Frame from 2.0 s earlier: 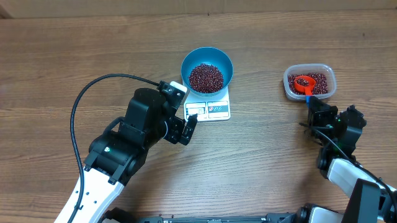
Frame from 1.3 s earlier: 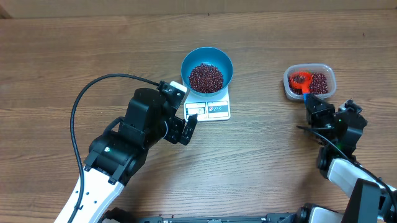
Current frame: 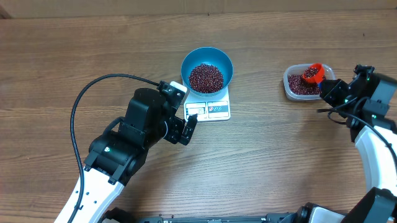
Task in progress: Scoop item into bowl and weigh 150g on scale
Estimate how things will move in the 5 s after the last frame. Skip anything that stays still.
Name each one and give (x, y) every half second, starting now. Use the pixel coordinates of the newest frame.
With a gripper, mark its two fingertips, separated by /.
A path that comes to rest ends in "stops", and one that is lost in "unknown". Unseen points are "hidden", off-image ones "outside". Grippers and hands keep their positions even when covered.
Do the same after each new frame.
orange scoop with blue handle: (315, 76) (322, 73) (321, 77) (319, 79) (312, 82) (305, 84) (301, 86) (300, 87) (302, 87) (302, 87) (306, 83)
robot's right gripper: (324, 84)/(324, 84) (330, 83)/(330, 83) (325, 83)/(325, 83) (326, 89)/(326, 89) (315, 90)/(315, 90) (306, 92)/(306, 92) (300, 92)/(300, 92) (305, 92)/(305, 92) (309, 93)/(309, 93) (311, 94)/(311, 94) (326, 94)/(326, 94)

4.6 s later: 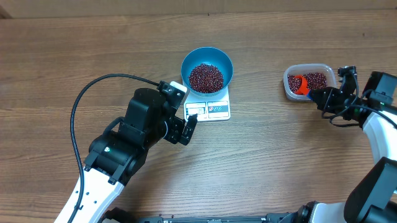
orange scoop with blue handle: (302, 87) (307, 83) (307, 78) (285, 70) (250, 64) (237, 66) (234, 64) (228, 63) (222, 63) stops
robot's right gripper: (311, 93)/(311, 93) (327, 94)/(328, 94) (325, 89)/(325, 89) (301, 78)/(301, 78) (268, 73)/(268, 73) (259, 73)/(259, 73) (249, 72)/(249, 72) (236, 71)/(236, 71) stops

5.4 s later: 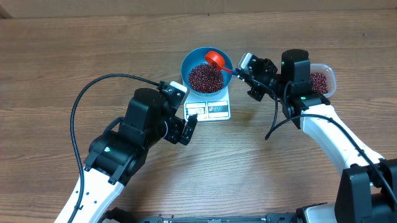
orange scoop with blue handle: (219, 63) (218, 61) (233, 46) (279, 51) (317, 71) (318, 85) (312, 85) (303, 86) (305, 85) (303, 85) (302, 85)
robot's right gripper: (236, 71)/(236, 71) (236, 70)/(236, 70) (245, 53)/(245, 53) (296, 61)/(296, 61) (322, 88)/(322, 88) (320, 94)/(320, 94) (313, 92)/(313, 92) (304, 90)/(304, 90) (311, 89)/(311, 89) (308, 89)/(308, 89) (308, 89)/(308, 89)

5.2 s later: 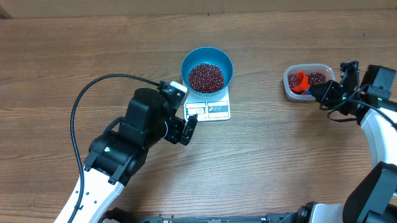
orange scoop with blue handle: (302, 85) (318, 82) (311, 75) (291, 68) (264, 62) (247, 64) (233, 67) (222, 70) (221, 68) (221, 63) (221, 60)
robot's right gripper: (311, 89)/(311, 89) (329, 89)/(329, 89) (326, 85)/(326, 85) (311, 77)/(311, 77) (283, 70)/(283, 70) (259, 73)/(259, 73) (245, 75)/(245, 75) (241, 75)/(241, 75) (241, 73)/(241, 73) (241, 69)/(241, 69) (241, 68)/(241, 68)

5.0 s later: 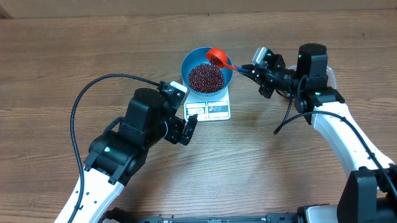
orange scoop with blue handle: (221, 60) (221, 56) (221, 56) (221, 53) (221, 56) (220, 61) (218, 58) (218, 53) (220, 56) (217, 68) (212, 76)
robot's right gripper: (241, 68)/(241, 68) (242, 64)/(242, 64) (242, 64)/(242, 64) (242, 61)/(242, 61) (242, 64)/(242, 64) (240, 69)/(240, 69) (234, 66)/(234, 66) (236, 53)/(236, 53) (232, 64)/(232, 64) (231, 73)/(231, 73) (224, 77)/(224, 77)

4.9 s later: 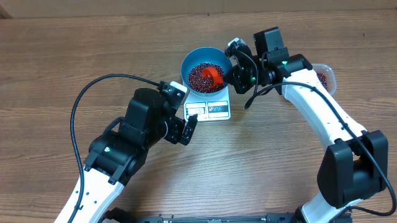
orange scoop with blue handle: (214, 77) (212, 73) (215, 69) (218, 64) (219, 67) (217, 66) (216, 67) (216, 67) (215, 68) (217, 67) (225, 61)
robot's right gripper: (226, 77)/(226, 77) (224, 66)/(224, 66) (229, 59)/(229, 59) (232, 66)/(232, 66) (233, 68)/(233, 68) (232, 68)/(232, 68) (230, 68)/(230, 68) (230, 69)/(230, 69) (230, 69)/(230, 69) (226, 69)/(226, 69) (250, 61)/(250, 61)

